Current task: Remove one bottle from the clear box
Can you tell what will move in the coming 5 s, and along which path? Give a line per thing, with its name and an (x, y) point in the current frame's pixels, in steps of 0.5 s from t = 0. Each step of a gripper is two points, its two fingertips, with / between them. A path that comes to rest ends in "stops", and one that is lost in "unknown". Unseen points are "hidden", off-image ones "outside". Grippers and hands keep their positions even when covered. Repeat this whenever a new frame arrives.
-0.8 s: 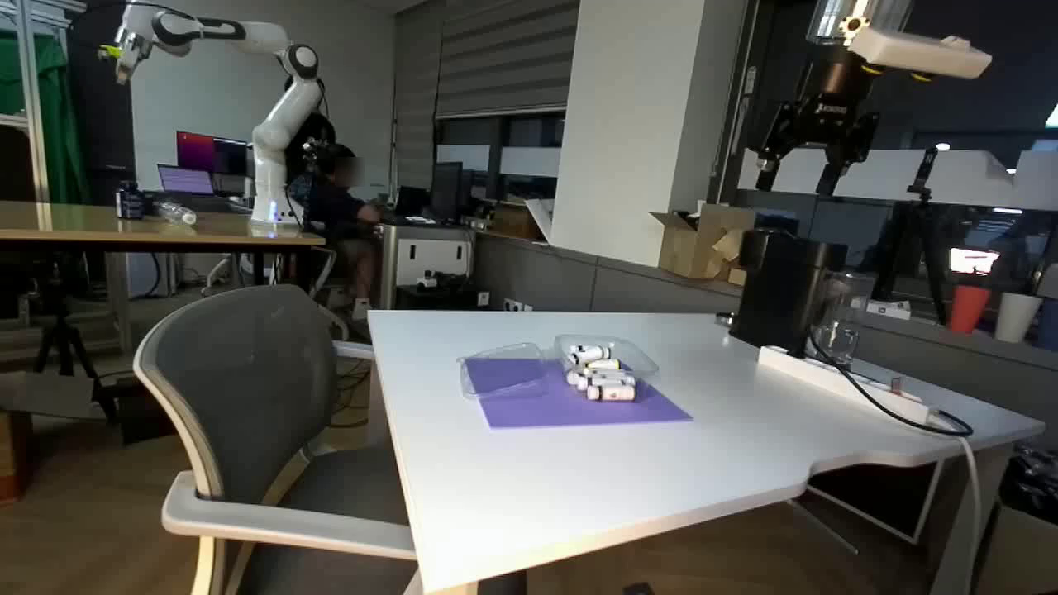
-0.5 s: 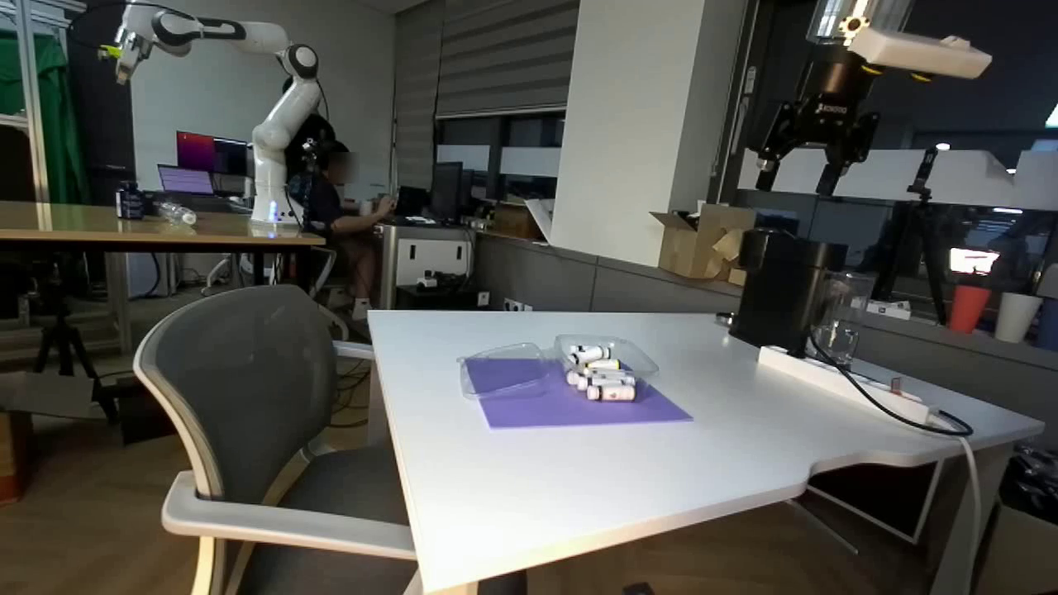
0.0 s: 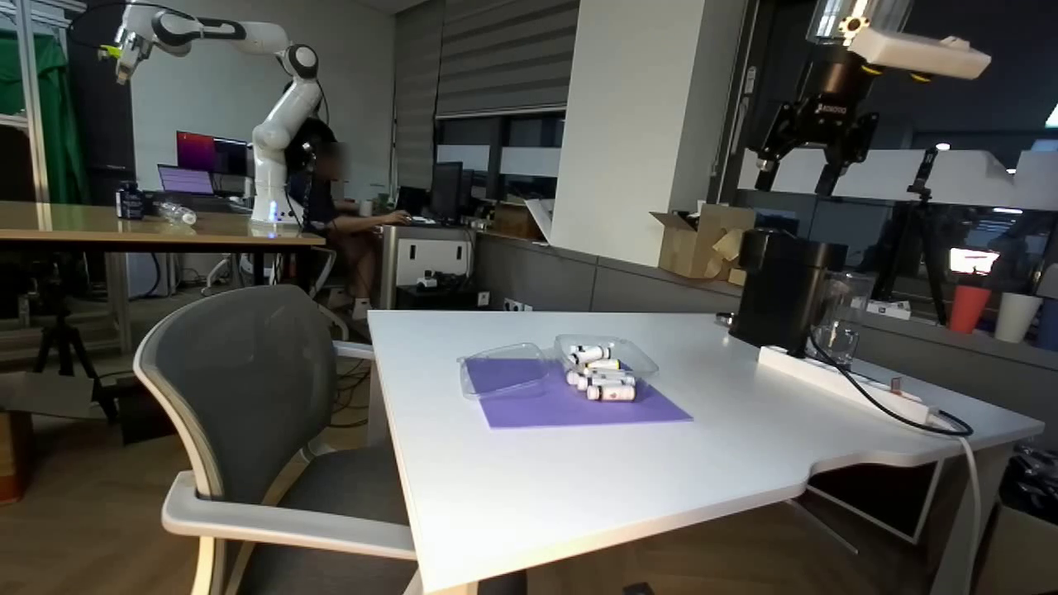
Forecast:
gripper: (818, 195)/(764, 191) (729, 228)/(693, 226) (648, 289)/(631, 299) (609, 314)/(610, 334) (583, 312)/(595, 339) (580, 313)/(594, 340) (584, 325)/(596, 351) (588, 336)/(595, 361) (588, 348)/(593, 373) (584, 348)/(584, 371) (580, 349)/(577, 371)

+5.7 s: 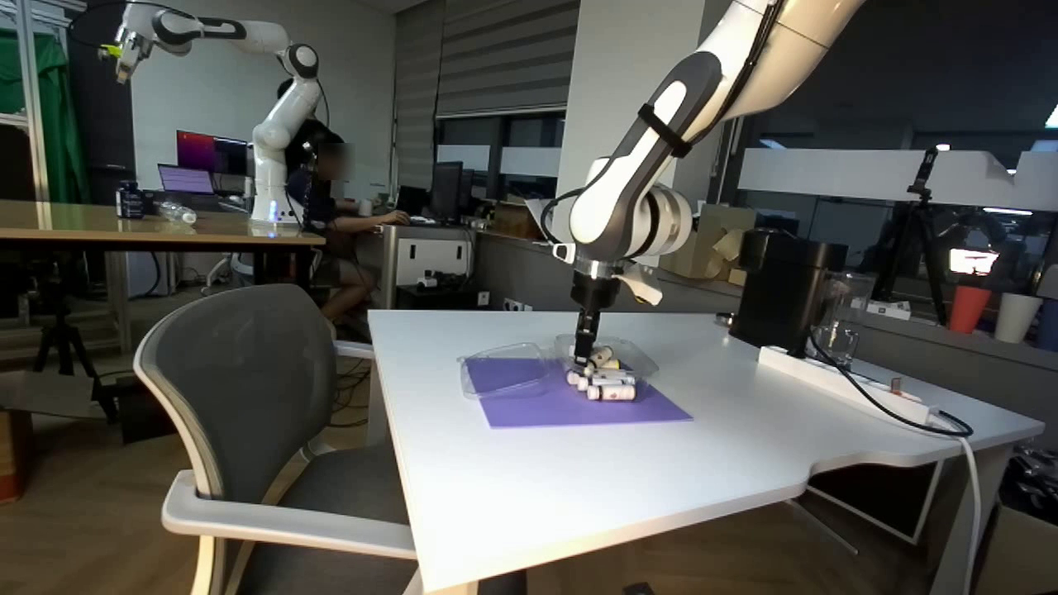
small white bottle: (597, 357) (598, 355) (599, 354) (601, 351) (605, 338) (612, 323) (670, 299) (719, 344) (727, 362) (724, 370) (723, 374)
gripper: (580, 362)/(578, 372) (587, 355)/(585, 369) (600, 351)/(606, 368) (598, 358)/(601, 369) (597, 360)/(598, 365) (604, 318)/(601, 321) (669, 293)/(663, 295) (720, 342)/(711, 344) (729, 360)/(718, 361) (729, 368)/(716, 367) (725, 371)/(713, 371)

